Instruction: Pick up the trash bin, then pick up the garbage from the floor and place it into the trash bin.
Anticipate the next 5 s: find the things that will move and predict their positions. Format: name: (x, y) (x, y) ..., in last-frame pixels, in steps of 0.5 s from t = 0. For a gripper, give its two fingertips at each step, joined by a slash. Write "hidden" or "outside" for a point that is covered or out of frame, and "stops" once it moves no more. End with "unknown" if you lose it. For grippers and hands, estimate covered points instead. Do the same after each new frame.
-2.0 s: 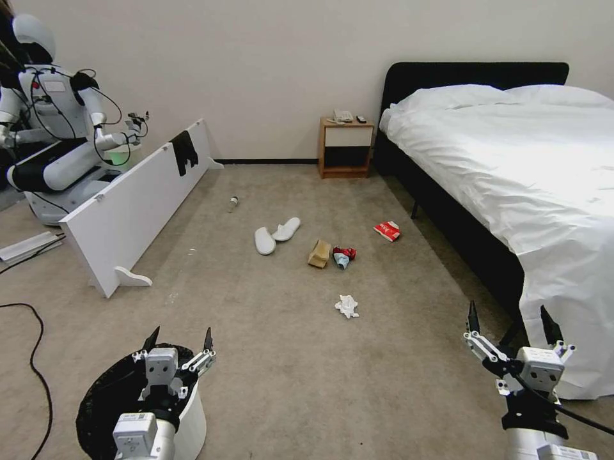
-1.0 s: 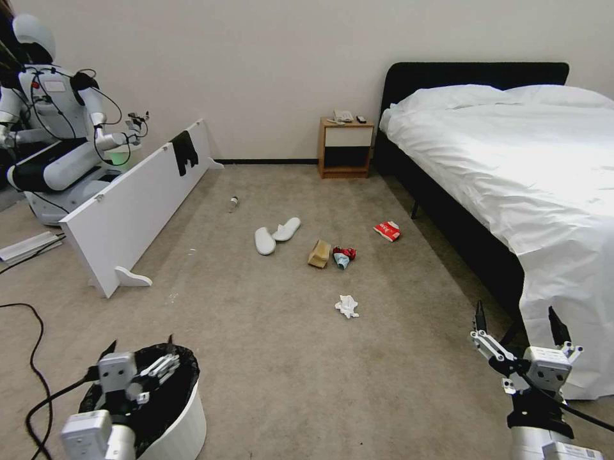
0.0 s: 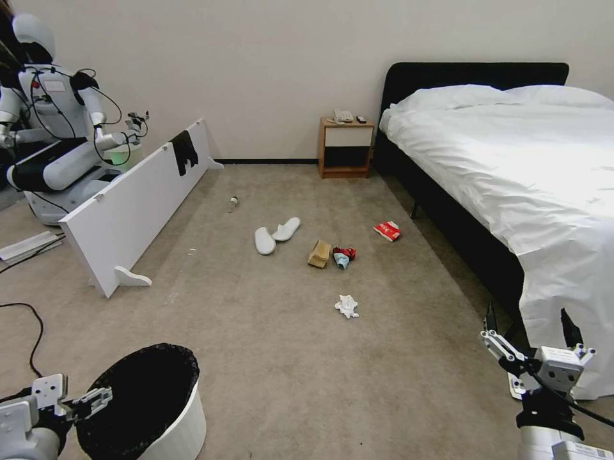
white trash bin with black liner: (142, 411) (142, 411) (142, 411) (142, 412) (142, 413) (146, 415) (155, 422) (158, 419) (170, 415) (180, 377) (178, 367)
robot's left gripper: (48, 399)/(108, 384) (47, 407)/(104, 391) (65, 417)/(118, 403) (75, 427)/(125, 413) (82, 426)/(129, 413) (93, 425)/(126, 415) (107, 426)/(120, 422) (115, 423)/(122, 420) (125, 411)/(127, 410) (132, 367)/(133, 366) (128, 363)/(129, 363)
robot's right gripper: (564, 317)/(492, 306) (567, 319)/(494, 309) (564, 318)/(493, 307) (564, 318)/(493, 307) (561, 320)/(491, 308) (558, 321)/(489, 310) (557, 321)/(488, 310) (559, 323)/(489, 312) (564, 322)/(492, 311) (565, 323)/(493, 312) (553, 323)/(484, 314)

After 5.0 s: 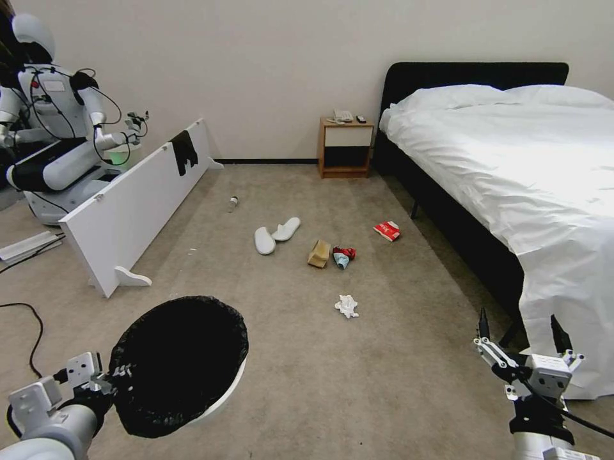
white trash bin with black liner: (178, 367) (177, 372) (178, 373) (177, 373) (177, 374) (176, 374) (176, 374) (176, 375) (175, 377) (174, 382) (171, 389)
crumpled white tissue: (346, 307) (346, 307) (346, 310) (349, 326) (352, 341) (355, 362) (359, 385) (363, 403) stops
brown paper bag: (319, 254) (319, 254) (319, 257) (319, 266) (320, 276) (321, 289) (322, 302) (323, 313) stops
crumpled light blue paper cup: (342, 261) (342, 261) (341, 264) (342, 274) (344, 284) (346, 297) (349, 311) (351, 323) stops
crushed red can: (344, 253) (344, 253) (343, 256) (346, 265) (348, 274) (351, 286) (354, 299) (356, 310) stops
robot's left gripper: (128, 363)/(129, 363) (127, 366)/(129, 365) (127, 367)/(128, 367) (127, 368)/(128, 367) (126, 368)/(128, 368) (126, 369)/(127, 368) (125, 369)/(126, 368) (125, 370)/(127, 369) (125, 371)/(126, 370) (123, 378)/(124, 378) (121, 387)/(122, 386)
robot's right gripper: (553, 323)/(484, 314) (555, 325)/(485, 316) (555, 325)/(486, 316) (555, 325)/(485, 317) (555, 326)/(486, 317) (556, 326)/(486, 317) (556, 325)/(486, 317) (554, 321)/(484, 314) (555, 322)/(486, 316) (519, 353)/(466, 345) (477, 398)/(433, 394)

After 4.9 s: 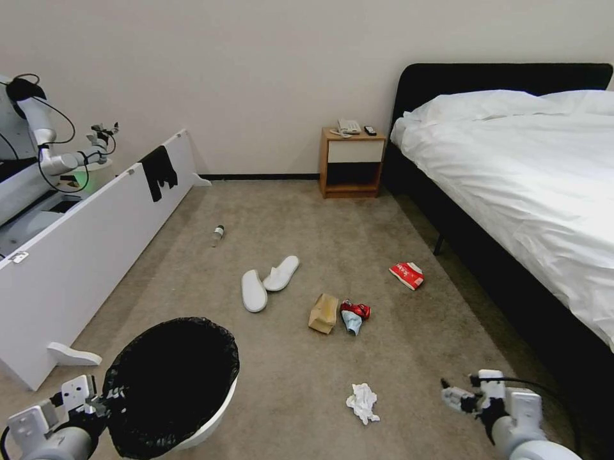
white trash bin with black liner: (172, 388) (169, 392) (168, 393) (172, 398) (171, 399) (167, 401) (164, 403) (165, 404) (166, 404) (168, 405) (182, 402)
crumpled white tissue: (363, 403) (363, 403) (363, 403) (363, 403) (363, 403) (363, 403) (363, 403) (363, 403) (359, 400) (368, 401) (390, 369)
robot's left gripper: (122, 385)/(123, 384) (119, 391)/(120, 390) (119, 392)/(120, 392) (122, 396)/(123, 396) (121, 398)/(122, 398) (117, 401)/(118, 400) (113, 403)/(115, 402) (114, 404)/(115, 403) (115, 404)/(117, 403) (117, 404)/(118, 404) (125, 403)/(127, 402)
robot's right gripper: (492, 384)/(446, 379) (439, 412)/(401, 416) (421, 413)/(385, 419) (410, 404)/(376, 411) (392, 404)/(359, 411) (367, 403)/(335, 410) (370, 407)/(340, 414) (378, 406)/(348, 413) (365, 400)/(343, 406) (367, 406)/(361, 407) (385, 395)/(385, 395)

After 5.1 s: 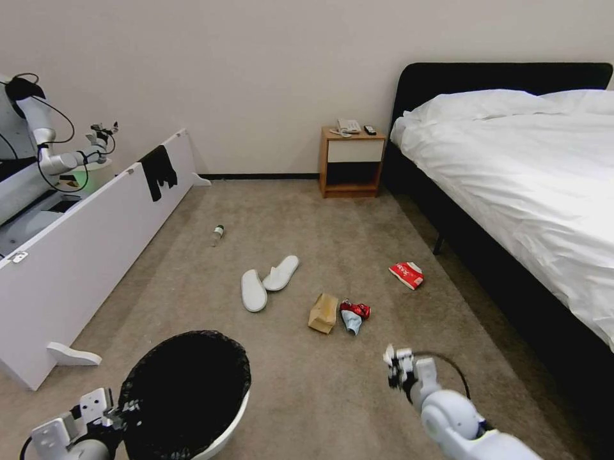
white trash bin with black liner: (185, 402) (200, 390) (201, 387) (200, 385) (197, 383) (196, 382) (195, 382) (195, 384) (194, 385) (193, 388) (189, 389)
crumpled white tissue: (394, 361) (351, 284) (268, 264) (207, 299) (177, 332) (187, 349) (200, 358) (204, 360) (218, 405) (216, 410) (212, 412)
robot's left gripper: (130, 401)/(131, 400) (152, 386)/(153, 385) (153, 380)/(154, 379) (152, 378)/(153, 377) (150, 375)/(151, 374) (149, 375)/(150, 374) (148, 376)/(149, 375) (147, 377)/(148, 377) (148, 378)/(149, 377) (146, 380)/(147, 379) (139, 381)/(141, 381)
robot's right gripper: (391, 381)/(391, 381) (346, 292)/(346, 292) (255, 276)/(255, 277) (208, 312)/(208, 312) (175, 349)/(175, 349) (192, 368)/(191, 368) (206, 369)/(203, 371) (221, 352)/(195, 375) (224, 341)/(182, 377) (238, 292)/(194, 321) (379, 218)/(337, 224)

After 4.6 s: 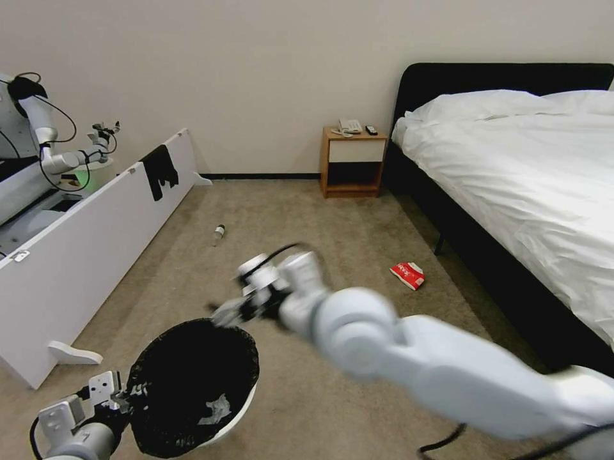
white trash bin with black liner: (193, 388) (187, 389) (182, 389) (177, 390) (183, 390) (187, 392) (187, 393) (185, 393) stops
crumpled white tissue: (216, 411) (210, 412) (205, 412) (200, 413) (205, 414) (209, 416) (208, 417) (206, 416) stops
brown paper bag: hidden hidden hidden (323, 313) (323, 313) (323, 313) (323, 315) (323, 319) (325, 339) (327, 358) (329, 377)
crumpled light blue paper cup: hidden hidden hidden (351, 323) (351, 323) (351, 323) (351, 325) (352, 329) (356, 349) (361, 369) (364, 388)
crushed red can: hidden hidden hidden (356, 310) (356, 310) (356, 310) (356, 311) (357, 315) (361, 334) (365, 352) (368, 369)
robot's left gripper: (144, 381)/(146, 380) (136, 382)/(137, 381) (113, 386)/(115, 386) (126, 385)/(127, 385) (133, 385)/(135, 385) (136, 387)/(137, 386) (134, 386)/(136, 386) (133, 386)/(134, 386) (131, 387)/(133, 386) stops
robot's right gripper: (261, 274)/(218, 299) (419, 204)/(375, 209) (579, 172)/(511, 171) outside/(543, 231) (583, 276)/(507, 269) (499, 302)/(441, 303) (499, 303)/(440, 304) (501, 300)/(443, 301) stops

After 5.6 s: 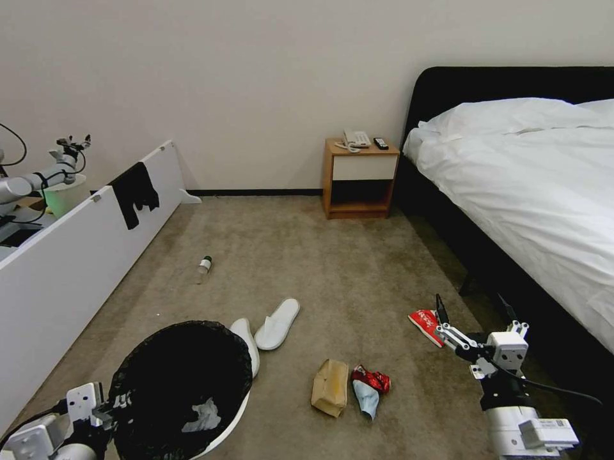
white trash bin with black liner: (180, 393) (178, 396) (182, 399) (179, 402) (177, 402) (174, 404) (173, 406) (174, 407) (174, 408) stops
crumpled white tissue: (202, 416) (200, 420) (202, 423) (201, 425) (198, 426) (196, 428) (195, 430) (196, 431) stops
brown paper bag: (330, 388) (330, 388) (330, 388) (330, 388) (330, 388) (330, 388) (332, 389) (335, 389) (334, 388) (336, 387) (348, 385)
robot's left gripper: (128, 388)/(129, 387) (125, 392)/(127, 391) (131, 393)/(132, 392) (130, 395)/(131, 395) (127, 397)/(128, 396) (124, 400)/(125, 400) (122, 402)/(123, 401) (124, 403)/(125, 403) (125, 403)/(127, 403) stops
robot's right gripper: (497, 298)/(440, 299) (502, 286)/(448, 289) (461, 346)/(418, 346) (438, 394)/(400, 394) (413, 391)/(377, 392) (389, 400)/(356, 400) (376, 395)/(345, 394) (385, 398)/(354, 397) (373, 392)/(345, 391) (365, 390)/(352, 390) (371, 396)/(366, 396)

